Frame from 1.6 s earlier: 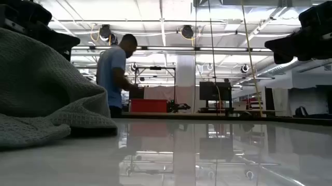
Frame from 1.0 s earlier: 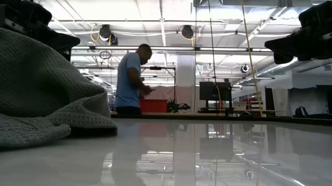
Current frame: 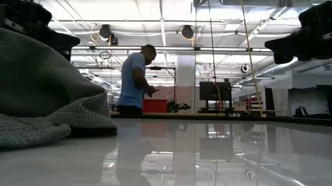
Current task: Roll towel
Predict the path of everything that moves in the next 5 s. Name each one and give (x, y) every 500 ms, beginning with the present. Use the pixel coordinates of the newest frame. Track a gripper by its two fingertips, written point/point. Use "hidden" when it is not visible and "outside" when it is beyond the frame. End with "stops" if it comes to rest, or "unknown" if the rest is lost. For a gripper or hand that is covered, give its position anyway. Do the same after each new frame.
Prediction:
robot's right gripper: (265, 45)/(265, 45) (265, 45)/(265, 45) (265, 45)/(265, 45) (265, 45)/(265, 45) (265, 45)/(265, 45) (265, 45)/(265, 45) (265, 45)/(265, 45) (265, 45)/(265, 45) (261, 38)/(261, 38) (263, 8)/(263, 8) outside

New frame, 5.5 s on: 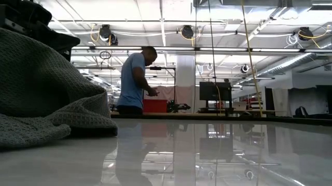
gray waffle-weave towel: (40, 97) (40, 97) (40, 97) (40, 97) (40, 97) (40, 97) (40, 97) (40, 97) (41, 99) (46, 103) (67, 93)
robot's left gripper: (78, 41)/(78, 41) (78, 41)/(78, 41) (81, 10)/(81, 9) outside outside outside outside outside outside outside outside
robot's right gripper: outside outside outside outside (206, 15)/(206, 15) (186, 7)/(186, 7) (139, 33)/(139, 33) (86, 28)/(102, 53) (31, 45)/(62, 77) (52, 88)/(53, 90) (106, 44)/(107, 44)

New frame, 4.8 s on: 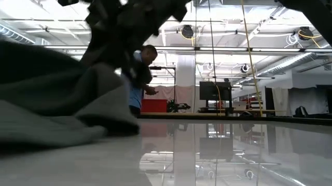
gray waffle-weave towel: (56, 99) (83, 83) (159, 86) (201, 83) (189, 74) (184, 67) (188, 66) (186, 64) (171, 62) (146, 63) (123, 70)
robot's left gripper: outside outside outside outside outside outside outside (157, 13)/outside outside outside outside
robot's right gripper: (82, 70)/(82, 71) (148, 12)/(148, 13) outside outside outside outside outside outside outside outside outside

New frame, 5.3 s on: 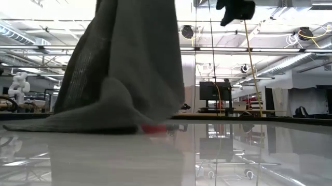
gray waffle-weave towel: (122, 73) (109, 74) (121, 76) (128, 77) (141, 70) (134, 67) (126, 71) (143, 72) (154, 69) (153, 72) (151, 76)
robot's right gripper: (218, 11)/(222, 26) (217, 0)/(220, 19) outside outside (173, 16)/(177, 35) (158, 18)/(158, 37) (162, 10)/(162, 11) outside outside outside outside

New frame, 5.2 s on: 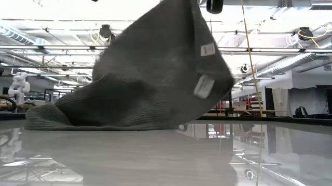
gray waffle-weave towel: (150, 78) (164, 77) (173, 74) (176, 73) (179, 73) (182, 70) (170, 63) (154, 86) (150, 91) stops
robot's left gripper: outside outside (174, 28)/(184, 2) (191, 60)/(204, 46) (192, 56)/(201, 49) (192, 36)/(192, 35) outside (131, 28)/(131, 28) (132, 33)/(132, 33) stops
robot's right gripper: outside outside outside outside outside outside outside (205, 26)/(207, 31) (221, 57)/(219, 65) (228, 103)/(227, 102) (219, 120)/(219, 120)

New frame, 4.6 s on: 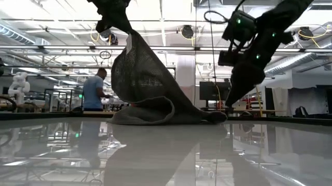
gray waffle-weave towel: (150, 91) (151, 91) (153, 88) (159, 80) (155, 80) (150, 81) (150, 81) (156, 82) (146, 63) (146, 54) (149, 49)
robot's left gripper: (131, 33)/(131, 33) (131, 33)/(131, 33) (136, 19)/(136, 19) outside (133, 2)/(133, 2) (132, 3)/(132, 3) (132, 3)/(132, 3) (134, 0)/(134, 0) outside outside outside
robot's right gripper: (226, 106)/(226, 105) (219, 121)/(220, 121) (210, 84)/(210, 84) (202, 57)/(203, 59) (204, 101)/(207, 103) (198, 117)/(202, 116) (200, 116)/(200, 116) (198, 67)/(198, 67) (197, 7)/(197, 7) outside outside

